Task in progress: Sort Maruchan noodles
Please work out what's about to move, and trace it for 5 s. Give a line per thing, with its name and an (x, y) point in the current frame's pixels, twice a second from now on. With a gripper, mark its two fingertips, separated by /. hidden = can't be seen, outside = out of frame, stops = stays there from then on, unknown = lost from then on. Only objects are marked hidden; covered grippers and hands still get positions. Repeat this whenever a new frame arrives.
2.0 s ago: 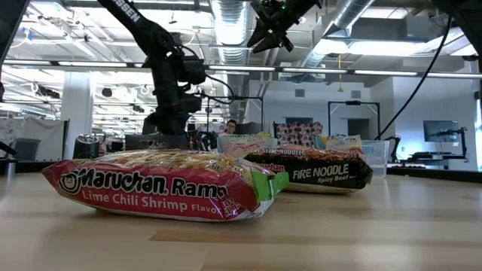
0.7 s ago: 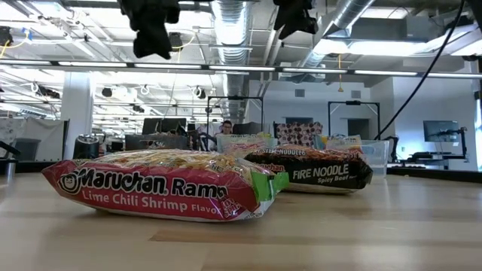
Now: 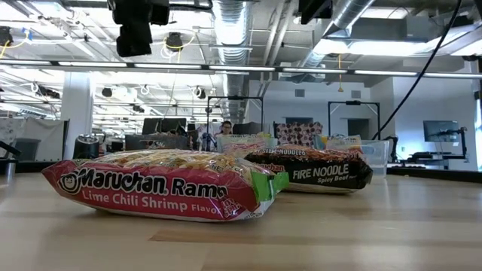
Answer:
blue and yellow ramen packet: hidden hidden hidden hidden hidden hidden hidden (150, 161) (152, 152) (153, 142) (158, 152)
robot's left gripper: (151, 52)/(152, 44) (139, 32)/(140, 21) (113, 34)/(112, 22) (127, 69)/(124, 59) (167, 92)/(158, 88) (169, 140)/(157, 138) (158, 163)/(147, 159) (153, 170)/(150, 168) (150, 145)/(150, 145) (150, 131)/(150, 131) (157, 93)/(157, 93)
robot's right gripper: (300, 12)/(303, 25) outside outside outside outside outside/(302, 16) (295, 9)/(298, 24) (294, 9)/(297, 24) (292, 8)/(296, 23) (289, 7)/(293, 22) (284, 4)/(289, 21)

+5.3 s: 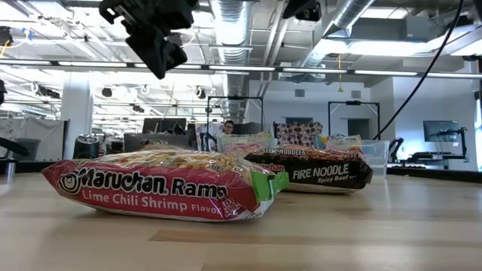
blue and yellow ramen packet: (161, 161) (161, 161) (161, 161) (161, 161) (161, 161) (162, 161) (166, 160) (179, 153) (192, 147) (227, 121) (260, 101)
robot's left gripper: (162, 77)/(162, 77) (162, 68)/(162, 68) (173, 26)/(173, 26) outside (148, 5)/(148, 5) (148, 5)/(148, 5) (147, 6)/(147, 6) (146, 7)/(146, 7) (140, 14)/(140, 14) stops
robot's right gripper: outside/(284, 19) (269, 12)/(275, 29) outside/(239, 21) (196, 34)/(204, 54) (175, 85)/(185, 103) (152, 112)/(161, 119) (159, 155)/(170, 155) (171, 165)/(178, 165) (182, 152)/(182, 152) (229, 115)/(229, 115) (268, 96)/(268, 96)

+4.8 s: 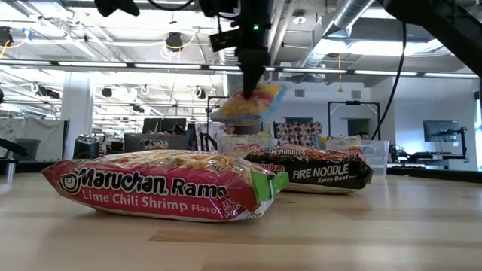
blue and yellow ramen packet: (249, 105) (276, 95) (325, 100) (348, 114) (351, 130) (352, 136) (352, 138) (352, 142) (352, 142) (352, 145) (352, 150)
robot's left gripper: (140, 14)/(140, 14) (135, 18)/(135, 18) (134, 21)/(134, 21) stops
robot's right gripper: (248, 99)/(248, 99) (274, 90)/(274, 90) (321, 93)/(321, 92) (347, 107)/(347, 107) (347, 126)/(346, 126) (348, 131)/(346, 130) (345, 131)/(341, 129) (341, 120)/(339, 118) (347, 125)/(350, 125) (349, 133)/(353, 133) (354, 154)/(357, 153)

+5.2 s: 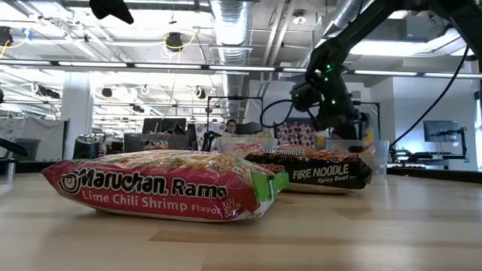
pink lime chili shrimp ramen packet: (167, 184) (167, 184) (167, 184) (167, 184) (167, 184) (167, 184) (167, 184) (167, 184) (167, 184) (189, 181) (189, 152)
robot's left gripper: (134, 22)/(134, 22) (134, 22)/(134, 22) (134, 22)/(134, 22) (129, 26)/(129, 26) (128, 26)/(128, 26) (128, 25)/(128, 25) (108, 31)/(108, 31) (90, 43)/(90, 43) (92, 48)/(92, 48) (105, 42)/(105, 42) (106, 43)/(106, 43)
robot's right gripper: (356, 157)/(359, 155) (353, 155)/(356, 153) (349, 127)/(351, 125) (335, 98)/(338, 100) (318, 75)/(326, 87) outside/(256, 19) outside outside (164, 60)/(175, 97) (212, 176)/(221, 179) (224, 181)/(226, 181)

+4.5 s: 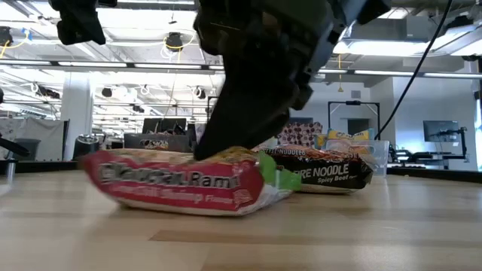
pink lime chili shrimp ramen packet: (189, 181) (189, 152) (189, 124) (201, 63) (230, 80) (246, 96) (247, 114) (249, 133) (246, 132) (249, 139) (249, 141)
robot's left gripper: (105, 42)/(105, 42) (106, 43)/(106, 43) (106, 44)/(106, 44) (106, 44)/(106, 44) (108, 46)/(108, 46) (125, 46)/(125, 46) (156, 39)/(156, 39) (166, 41)/(166, 41) stops
robot's right gripper: (212, 176)/(221, 179) (224, 181)/(226, 181) (200, 125)/(200, 126) (206, 54)/(206, 55) (232, 69)/(232, 69) (247, 88)/(246, 87) (247, 102)/(247, 102) (249, 123)/(249, 122) (243, 121)/(241, 118) (243, 116)/(242, 112) (243, 128)/(245, 127)

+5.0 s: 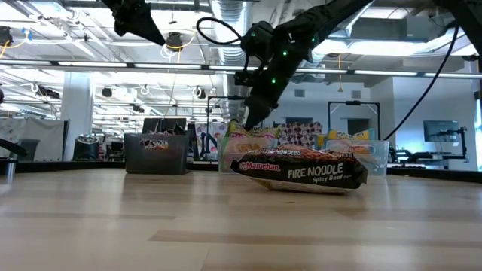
black fire noodle packet: (301, 170) (301, 170) (301, 170) (301, 170) (301, 170) (301, 170) (301, 170) (301, 170) (302, 170) (300, 171) (290, 167)
robot's left gripper: (165, 44)/(165, 44) (165, 44)/(165, 44) (165, 44)/(165, 44) (162, 44)/(162, 44) (162, 34)/(162, 34) (161, 18)/(161, 18) outside outside outside outside outside
robot's right gripper: (243, 128)/(245, 127) (243, 140)/(245, 140) (238, 135)/(240, 135) (240, 103)/(242, 104) (255, 97)/(262, 101) (282, 88)/(289, 95) (315, 59)/(317, 74) (276, 68)/(286, 84) (297, 138)/(310, 145) (301, 163)/(314, 168) (295, 161)/(295, 161)

